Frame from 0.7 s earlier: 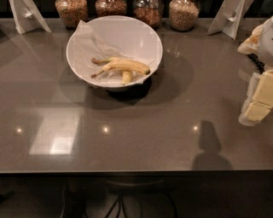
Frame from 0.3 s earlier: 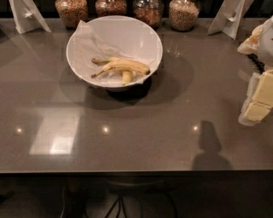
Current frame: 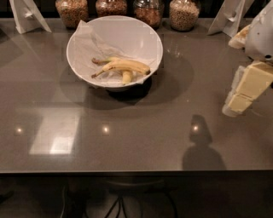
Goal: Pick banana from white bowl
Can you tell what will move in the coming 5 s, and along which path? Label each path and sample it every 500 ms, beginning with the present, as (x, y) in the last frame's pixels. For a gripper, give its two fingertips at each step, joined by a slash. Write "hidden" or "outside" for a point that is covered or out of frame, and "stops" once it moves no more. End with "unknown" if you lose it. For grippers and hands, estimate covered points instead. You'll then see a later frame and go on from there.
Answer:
robot gripper: (228, 112)/(230, 44) (204, 99)/(211, 40) (182, 90)/(192, 37) (174, 86)/(187, 34) (160, 80)/(176, 29) (145, 74)/(163, 24) (134, 70)/(154, 24) (126, 70)/(147, 31) (121, 72)/(141, 40) (119, 75)/(135, 47) (121, 78)/(134, 52)

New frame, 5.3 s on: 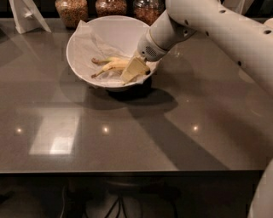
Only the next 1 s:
robot gripper: (123, 80)/(135, 55) (129, 78)/(139, 58) (136, 72)/(142, 58)

